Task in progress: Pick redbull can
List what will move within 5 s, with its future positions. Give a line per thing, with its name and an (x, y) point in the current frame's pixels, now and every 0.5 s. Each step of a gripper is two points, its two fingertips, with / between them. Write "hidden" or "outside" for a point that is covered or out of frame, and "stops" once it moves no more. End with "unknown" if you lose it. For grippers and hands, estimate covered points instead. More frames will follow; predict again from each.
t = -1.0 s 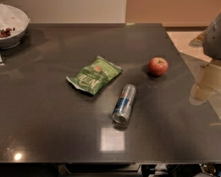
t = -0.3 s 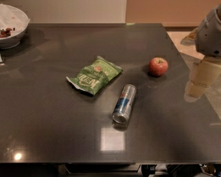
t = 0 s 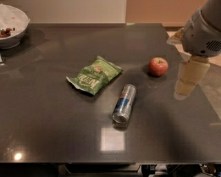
silver and blue Red Bull can: (125, 103) (125, 103) (125, 103) (125, 103) (125, 103) (125, 103) (124, 103) (126, 100) (129, 93) (132, 84) (132, 76)
robot gripper: (167, 42)/(178, 99) (147, 47)/(165, 101) (128, 54)/(156, 105) (116, 64)/(153, 109) (105, 75)/(149, 115) (105, 87)/(145, 117) (111, 100)/(134, 117) (115, 99)/(132, 115) (118, 92)/(134, 107) (120, 81)/(137, 98) (119, 72)/(138, 90)

